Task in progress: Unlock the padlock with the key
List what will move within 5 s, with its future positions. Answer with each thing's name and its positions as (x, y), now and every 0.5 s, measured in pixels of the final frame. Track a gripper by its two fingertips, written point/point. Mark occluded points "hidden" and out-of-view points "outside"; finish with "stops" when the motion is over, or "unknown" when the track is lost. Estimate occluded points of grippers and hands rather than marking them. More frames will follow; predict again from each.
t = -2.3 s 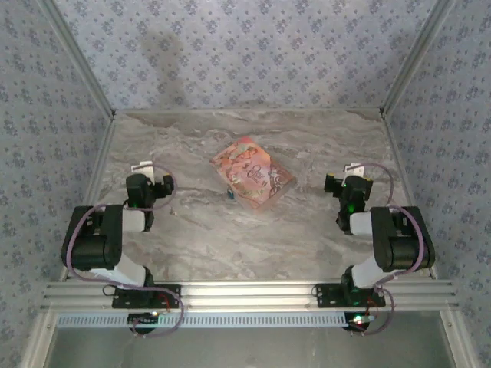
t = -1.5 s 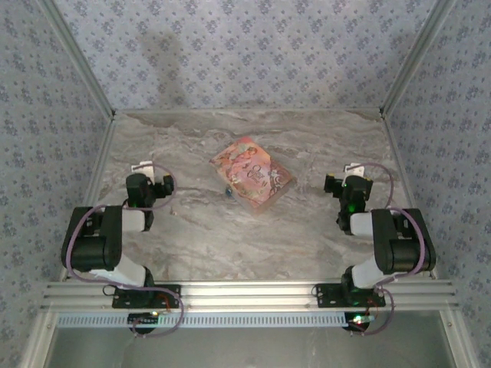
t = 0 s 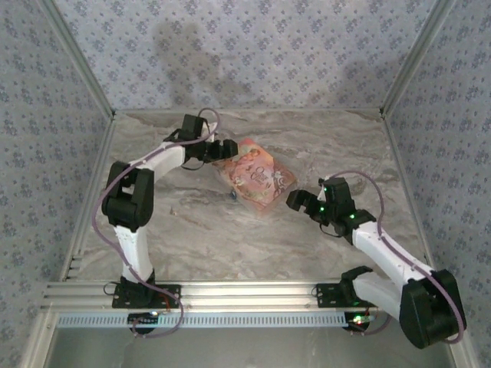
pink illustrated box: (255, 176) (257, 186) (255, 185) (252, 179) stops
small blue padlock: (233, 194) (245, 210) (252, 210) (251, 203) stops
robot's left gripper: (223, 156)/(238, 152) (227, 182)/(242, 178) (218, 187)/(234, 182) (216, 180)/(233, 175) (191, 182)/(210, 175) (172, 210)/(191, 199) (171, 218)/(185, 209) (168, 219)/(177, 212) (167, 217)/(174, 210) (172, 210)/(172, 210) (177, 196)/(177, 196)
robot's right gripper: (289, 199)/(309, 210) (282, 188)/(298, 197) (273, 172)/(288, 180) (270, 166)/(287, 174) (281, 165)/(300, 172) (265, 195)/(283, 193) (252, 214)/(270, 207) (249, 217)/(267, 209) (250, 216)/(268, 209) (250, 216)/(268, 209) (253, 211)/(272, 206)

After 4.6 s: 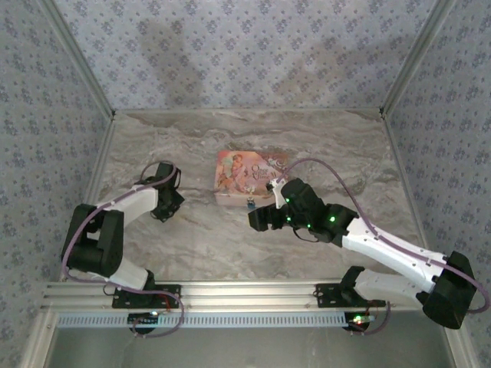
small silver keys on ring: hidden hidden (226, 181) (249, 185) (254, 186) (256, 182) (258, 178) (259, 184) (260, 190) (265, 193) (266, 185)
robot's left gripper: (172, 209)/(172, 209) (182, 192)/(182, 192) (225, 174)/(225, 174) (247, 182)/(247, 182) (252, 185)/(252, 185) (251, 184)/(255, 184) (240, 174)/(249, 176) (250, 181)/(255, 185) (261, 193)/(263, 194) (264, 195)/(264, 195) (261, 183)/(261, 183)
robot's right gripper: (250, 216)/(269, 209) (253, 210)/(271, 205) (251, 197)/(262, 196) (250, 182)/(257, 182) (254, 178)/(257, 179) (257, 177)/(258, 177) (262, 175)/(262, 175) (259, 185)/(260, 185) (259, 187)/(259, 187) (260, 183)/(261, 182) (271, 181)/(274, 180)

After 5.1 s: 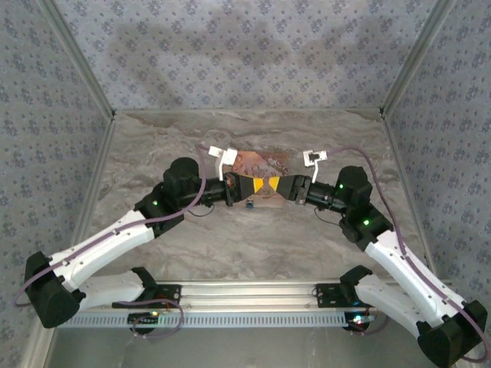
small silver keys on ring: (265, 183) (265, 177) (263, 177) (261, 179) (264, 183) (267, 184) (269, 185) (269, 183) (269, 184) (270, 184) (282, 192)
robot's left gripper: (261, 182)/(261, 182) (263, 173)/(263, 173) (263, 170)/(263, 170) (263, 167)/(264, 168) (263, 173)/(267, 174) (266, 174)/(269, 175) (264, 176)/(268, 178) (266, 175)/(268, 176) (266, 176)/(268, 177) (267, 177)/(267, 177) (261, 179)/(261, 179)
robot's right gripper: (270, 180)/(273, 180) (267, 178)/(269, 177) (263, 177)/(264, 175) (263, 174)/(263, 173) (265, 181)/(265, 181) (266, 185)/(266, 185) (271, 180)/(271, 180) (271, 179)/(271, 179) (272, 180)/(272, 179) (273, 180)/(273, 180) (284, 188)/(289, 186)

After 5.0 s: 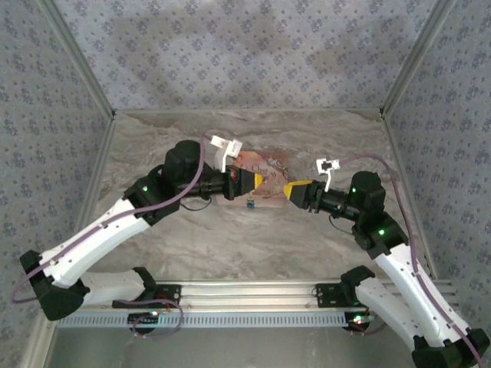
small silver keys on ring: (282, 192) (277, 193) (272, 194) (272, 197) (272, 199) (272, 201) (274, 205) (272, 202) (271, 202) (269, 204) (273, 197)
robot's left gripper: (261, 179)/(261, 179) (268, 196)/(268, 196) (269, 192)/(269, 192) (269, 193)/(269, 193) (268, 194)/(268, 194) (268, 194)/(268, 194) (271, 198)/(271, 198) (270, 198)/(270, 198) (269, 198)/(269, 198) (268, 199)/(268, 199) (246, 180)/(256, 183)
robot's right gripper: (284, 188)/(289, 186) (280, 184)/(283, 181) (274, 194)/(275, 191) (273, 195)/(273, 195) (272, 197)/(272, 197) (276, 199)/(278, 193) (272, 198)/(273, 193) (273, 200)/(274, 196) (273, 201)/(273, 199) (272, 202)/(272, 202) (276, 198)/(276, 198)

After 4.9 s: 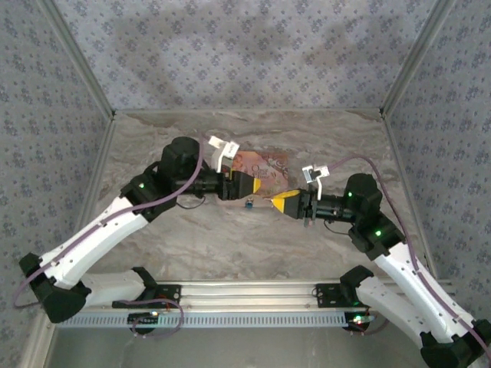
small blue padlock: (249, 203) (251, 203) (249, 203) (252, 202) (255, 201) (258, 201) (260, 200) (262, 201) (265, 201) (262, 200) (260, 201)
small silver keys on ring: (269, 202) (287, 176) hidden hidden hidden hidden hidden hidden hidden hidden hidden
robot's left gripper: (252, 181)/(260, 184) (229, 207)/(249, 208) (226, 218)/(248, 218) (236, 209)/(258, 211) (246, 206)/(267, 210) (256, 204)/(271, 208) (260, 205)/(272, 208) (259, 204)/(271, 207) (264, 206)/(277, 210) (259, 203)/(273, 206) (261, 208)/(273, 212)
robot's right gripper: (274, 201)/(274, 200) (291, 177)/(291, 177) (295, 148)/(296, 148) (286, 129)/(287, 129) (279, 139)/(280, 139) (278, 143)/(279, 143) stops

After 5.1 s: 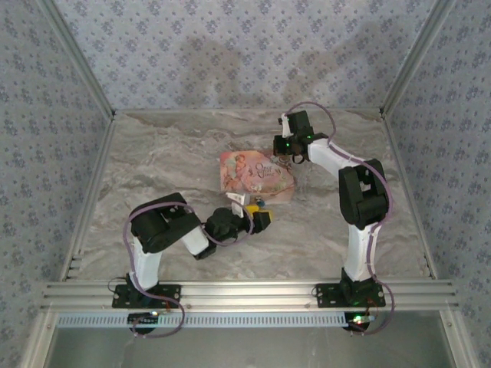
pink illustrated box: (257, 177) (258, 177) (272, 176) (274, 176) (276, 176) (276, 175) (274, 174) (273, 174) (271, 173) stops
small blue padlock: (259, 202) (259, 202) (271, 200) (275, 202) (278, 202) (276, 200) (274, 199) (273, 199) (271, 199) (270, 199) (260, 197)
robot's left gripper: (258, 208)/(271, 212) (254, 205)/(267, 207) (267, 203)/(276, 206) (271, 206)/(280, 208) (274, 206)/(284, 209) (271, 202)/(284, 204) (271, 202)/(285, 205) (274, 204)/(285, 207) (269, 202)/(281, 205) (269, 205)/(279, 208) (263, 206)/(275, 209)
robot's right gripper: (276, 146)/(276, 146) (276, 147)/(276, 147) (277, 147)/(277, 147) (277, 147)/(277, 147) (276, 147)/(276, 146) (279, 145)/(280, 145) (319, 162)/(320, 162) (315, 178)/(316, 178) (312, 179)/(312, 179) stops

